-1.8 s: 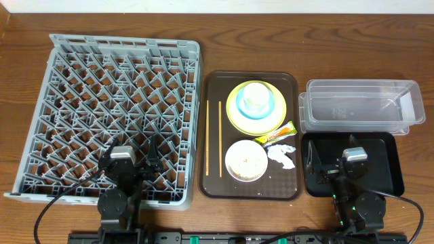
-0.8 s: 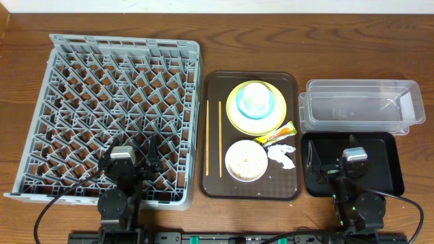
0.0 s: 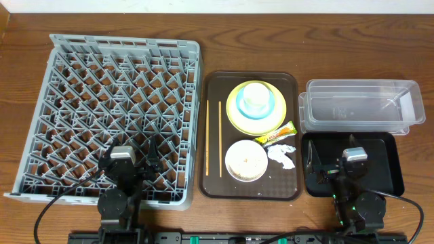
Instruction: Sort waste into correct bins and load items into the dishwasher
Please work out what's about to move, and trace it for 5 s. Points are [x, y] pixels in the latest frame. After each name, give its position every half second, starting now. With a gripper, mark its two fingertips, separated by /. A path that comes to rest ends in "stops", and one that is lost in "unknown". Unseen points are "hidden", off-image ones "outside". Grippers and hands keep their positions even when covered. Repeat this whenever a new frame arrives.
robot's left gripper: [118, 140]/[151, 137] [118, 140]/[151, 137] [118, 140]/[152, 137] [118, 140]/[151, 137] [118, 140]/[151, 137] [119, 143]/[153, 141] [122, 160]/[160, 163] [128, 123]/[165, 119] [146, 126]/[162, 124] [148, 130]/[169, 126] [175, 133]/[188, 130]

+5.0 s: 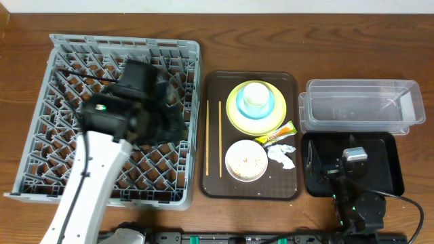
wooden chopstick: [220, 139] [220, 139] [220, 139] [220, 139] [221, 139] [221, 139] [220, 139] [214, 136] [201, 129] [188, 122] [181, 127]
robot's left gripper: [175, 133]/[188, 130] [206, 135]/[214, 135] [217, 134]/[223, 134] [217, 131]/[223, 131] [223, 133]/[229, 133] [218, 131]/[225, 132] [218, 132]/[222, 132] [217, 133]/[218, 133] [218, 122]/[220, 122] [181, 107]/[183, 107] [180, 118]/[182, 118]

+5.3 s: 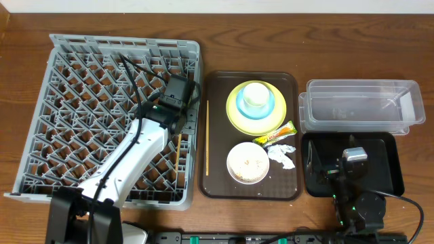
wooden chopstick: [207, 138] [207, 138] [207, 138] [207, 138] [207, 138] [207, 137] [207, 137] [206, 137] [206, 138] [216, 136] [220, 137]
robot's left gripper: [173, 117]/[187, 120] [198, 119]/[204, 120] [213, 130]/[221, 131] [210, 131]/[218, 132] [209, 131]/[215, 132] [208, 133]/[215, 134] [208, 134]/[215, 134] [208, 133]/[214, 134] [204, 134]/[211, 135] [215, 134]/[218, 134] [221, 134]/[222, 134]

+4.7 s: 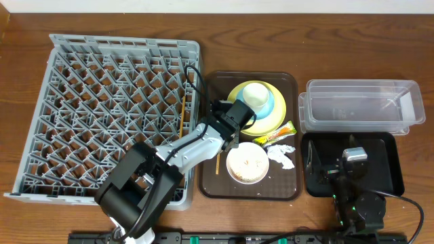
wooden chopstick: [220, 137] [220, 137] [217, 124] [214, 111] [190, 108] [186, 124] [187, 132] stops
robot's left gripper: [219, 134]/[222, 134] [219, 134]/[225, 135] [220, 135]/[222, 135] [216, 110]/[218, 110] [183, 105]/[185, 105] [184, 113]/[187, 114] [174, 112]/[187, 113] [157, 123]/[188, 122] stops
robot's right gripper: [311, 141]/[347, 136] [311, 141]/[347, 136] [311, 141]/[347, 136] [311, 141]/[347, 136] [311, 141]/[347, 136] [311, 141]/[347, 136] [311, 141]/[347, 136] [311, 141]/[347, 136] [311, 141]/[347, 136] [308, 142]/[343, 136] [295, 148]/[318, 139]

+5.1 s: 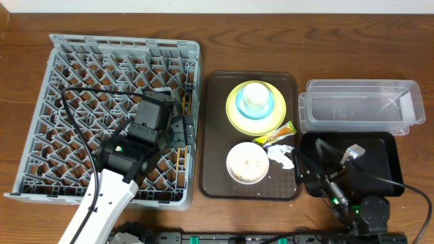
robot's right gripper: [294, 150]/[315, 141] [301, 148]/[328, 150] [303, 135]/[318, 137] [299, 152]/[315, 154] [283, 156]/[292, 155] [288, 159]/[291, 158] [284, 161]/[304, 161] [278, 149]/[298, 149] [275, 152]/[293, 153] [277, 154]/[289, 155] [281, 159]/[282, 159]

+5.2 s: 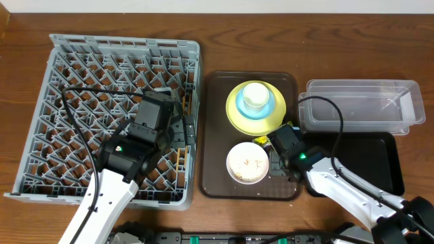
crumpled white napkin: hidden [301, 115] hidden hidden [285, 126] hidden hidden [323, 104] stops
robot's right gripper: [283, 163]/[283, 163] [310, 118]/[310, 118] [346, 101]/[352, 104] [328, 106]/[353, 116] [302, 109]/[310, 112] [324, 87]/[324, 87] [358, 85]/[374, 95] [368, 84]/[400, 104] [323, 118]/[323, 119] [280, 145]/[292, 150] [272, 143]/[283, 150]

